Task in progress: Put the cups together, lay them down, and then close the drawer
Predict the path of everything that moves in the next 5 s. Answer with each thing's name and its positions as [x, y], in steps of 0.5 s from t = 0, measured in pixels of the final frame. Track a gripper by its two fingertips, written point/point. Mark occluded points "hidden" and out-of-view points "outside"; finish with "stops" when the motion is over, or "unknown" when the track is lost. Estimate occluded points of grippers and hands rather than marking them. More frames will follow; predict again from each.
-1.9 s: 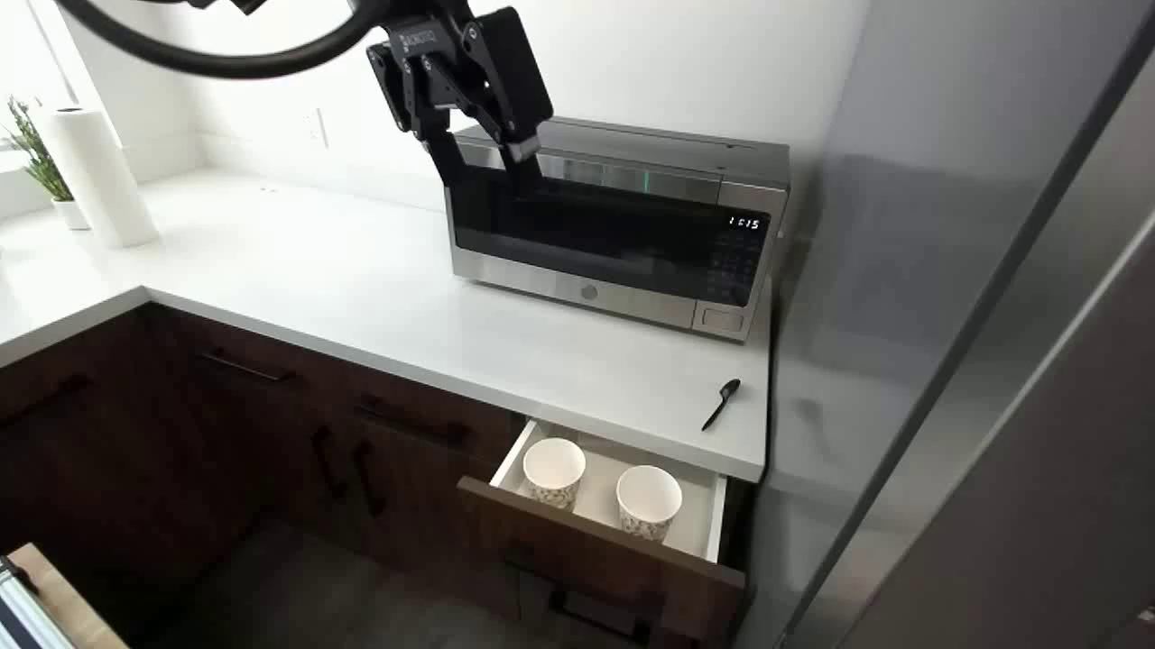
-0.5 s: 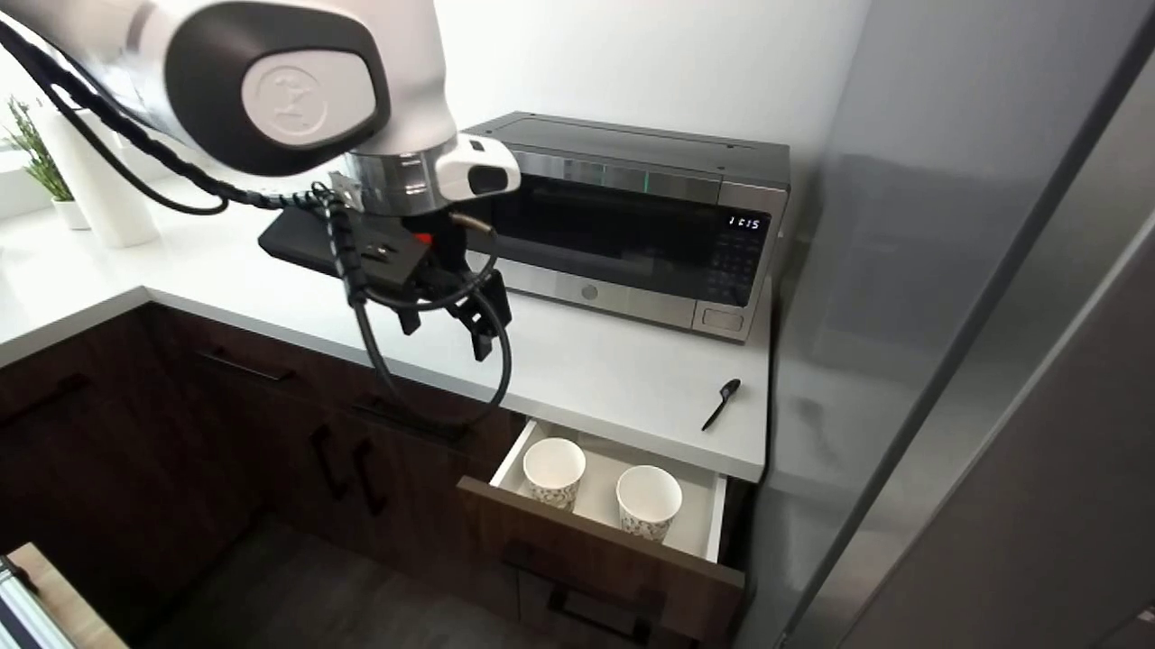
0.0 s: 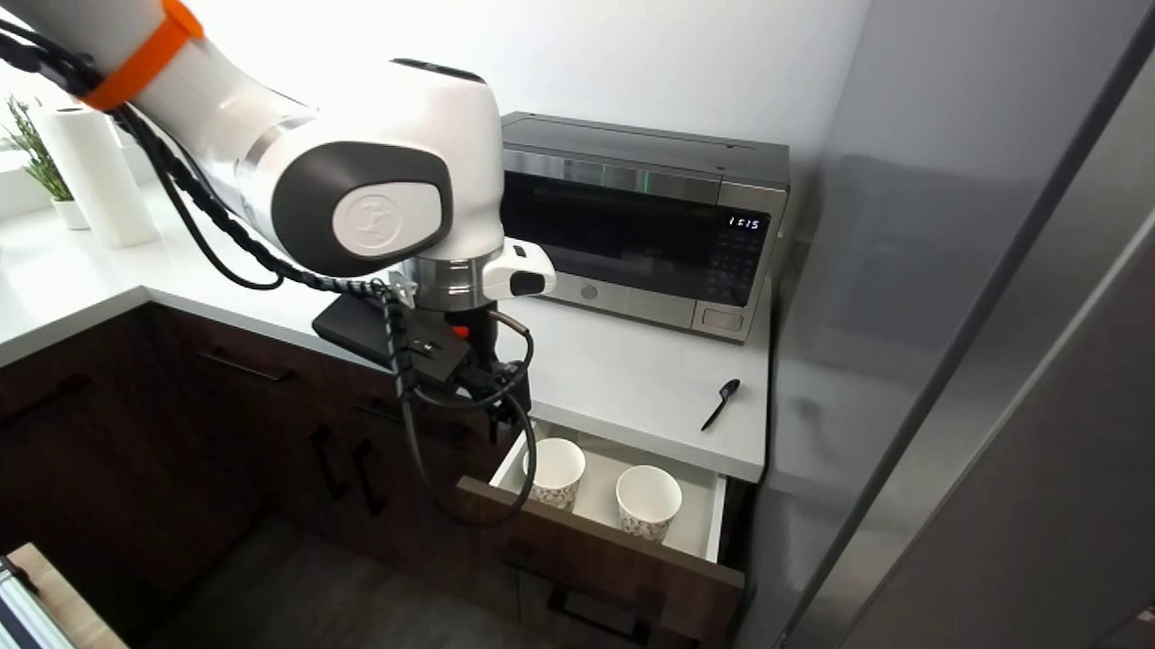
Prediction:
patterned white paper cup: [554, 474] [554, 474] [554, 474] [554, 474] [554, 474] [554, 474] [554, 474] [554, 474] [555, 473] [563, 464] [579, 459]
gripper: [498, 438]/[435, 409] [501, 436]/[438, 407] [505, 453]/[445, 422] [541, 468]/[484, 438] [567, 481]/[512, 452] [582, 493]/[532, 461] [577, 497]/[539, 466] [565, 489]/[554, 478] [568, 477]/[567, 476] [580, 466]/[579, 465] [590, 459]/[588, 458]

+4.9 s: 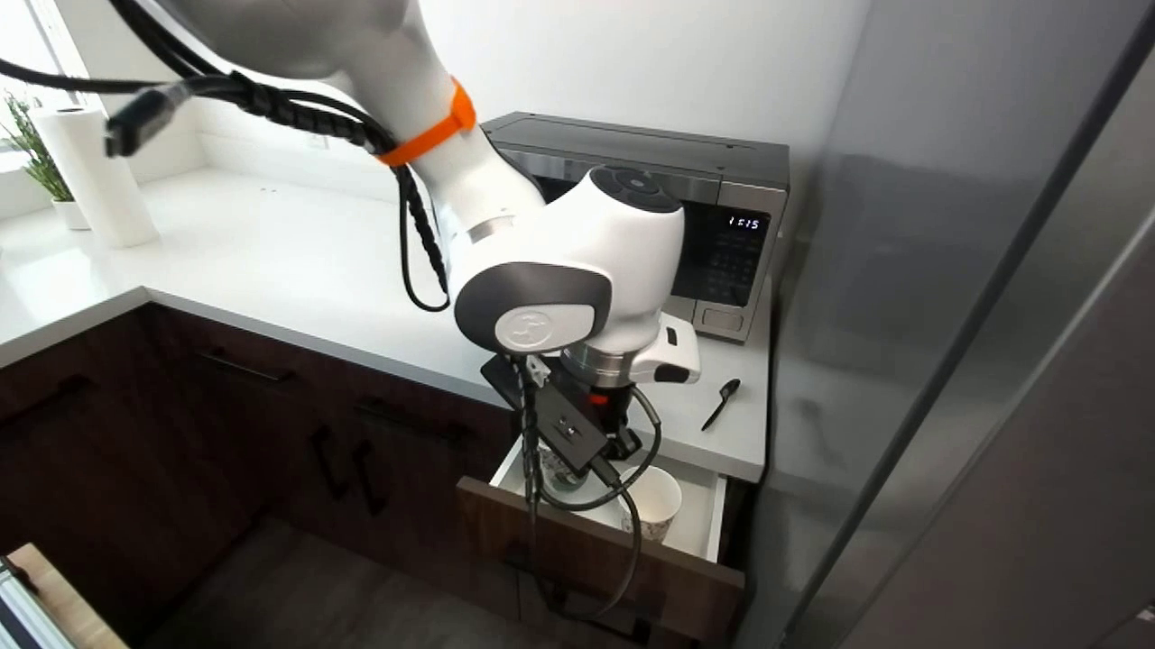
patterned white paper cup: [570, 454] [602, 471] [619, 477] [634, 481] [645, 488] [650, 498] stops
gripper: [584, 458]/[583, 457] [620, 475]/[619, 473] [639, 470]/[638, 469] [651, 470]/[650, 468] [659, 471]/[657, 470] [659, 499]/[655, 491] [670, 518]/[644, 476] [656, 488]/[611, 441] [626, 466]/[574, 434] [604, 466]/[550, 442] [630, 461]/[572, 441]

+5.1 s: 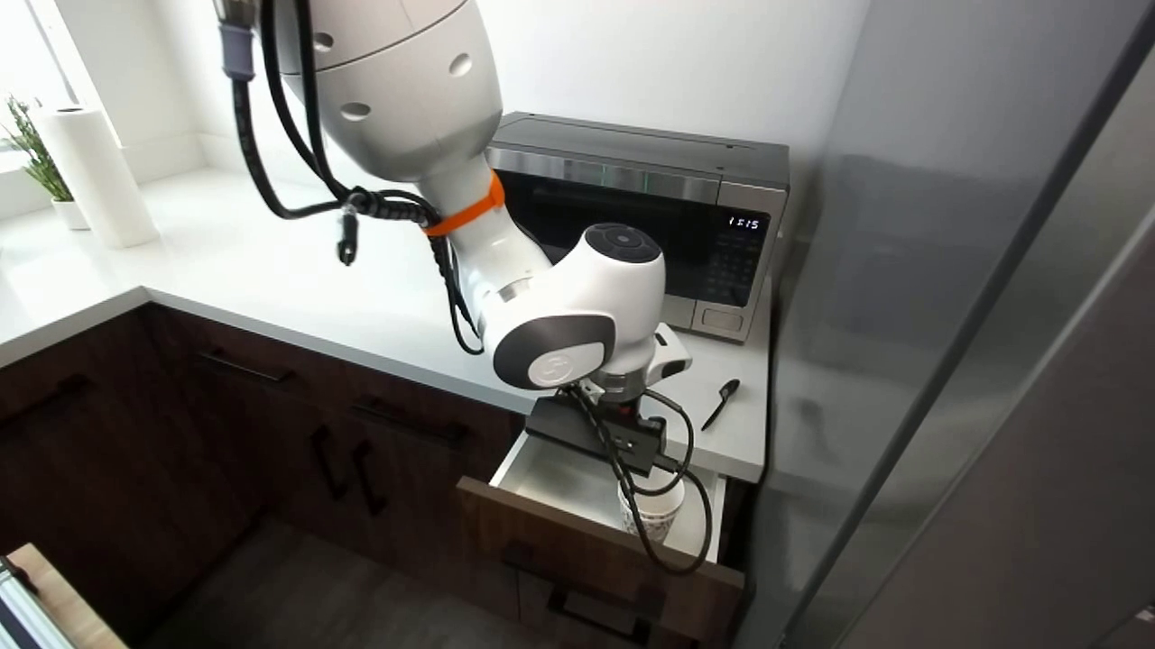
patterned white paper cup: [652, 501] [645, 498] [646, 498] [649, 498] [651, 501] [645, 500] [628, 495] [599, 495] [588, 496] stops
patterned white paper cup: [650, 507] [645, 505] [645, 505] [647, 505] [649, 507] [644, 507] [628, 504] [608, 503] stops
gripper: [633, 466]/[575, 445] [617, 485]/[559, 464] [585, 469]/[529, 451] [581, 457]/[525, 442] [635, 474]/[575, 459] [622, 491]/[566, 471] [608, 492]/[555, 471] [580, 468]/[530, 450] [548, 446]/[500, 429] [558, 435]/[506, 417] [543, 476]/[486, 456]

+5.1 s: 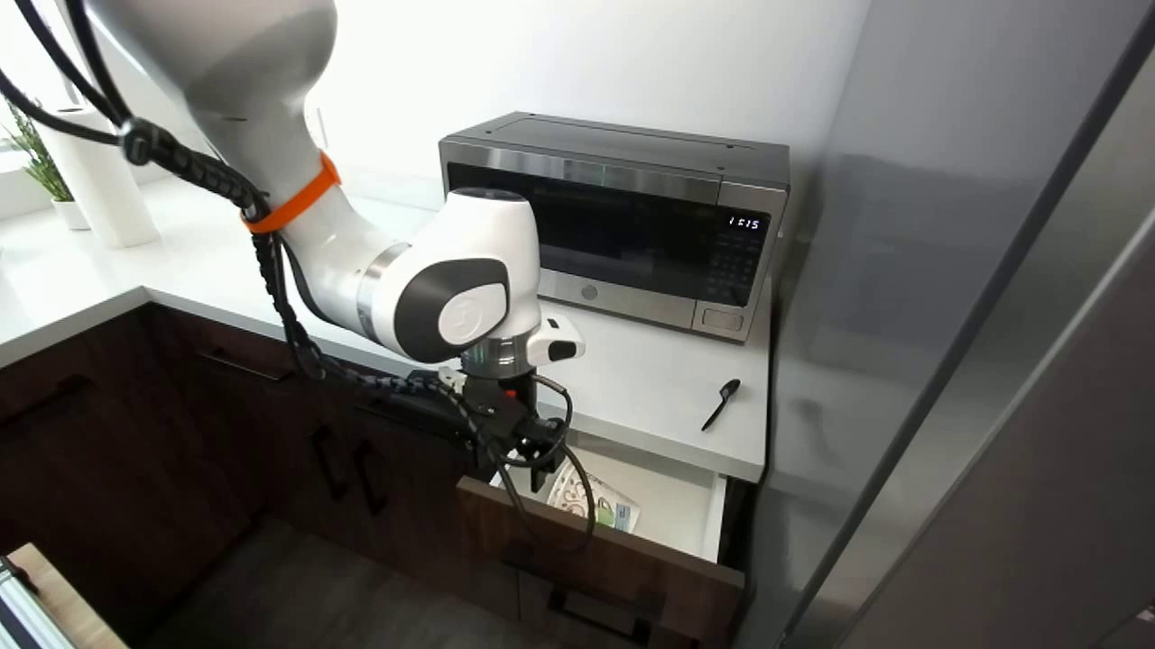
patterned white paper cup: [587, 496] [587, 496] [588, 494] [590, 488] [592, 482] [595, 475] [598, 467] [601, 459] [603, 451] hidden hidden
patterned white paper cup: [599, 503] [599, 503] [600, 501] [603, 494] [605, 488] [608, 481] [611, 472] [613, 465] [616, 456] hidden hidden
dark wooden drawer with white interior: [605, 523] [605, 523] [606, 521] [608, 517] [610, 512] [614, 506] [618, 497] [622, 490] [625, 484] [628, 478] [631, 473]
gripper: [538, 484]/[484, 465] [518, 523]/[498, 513] [508, 529]/[507, 529] [520, 530]/[520, 530] [537, 523]/[536, 523] [553, 513]/[552, 513] [569, 504]/[568, 504] [579, 495]/[579, 495] [585, 483]/[584, 483] [589, 475]/[589, 475] [594, 468]/[594, 467]

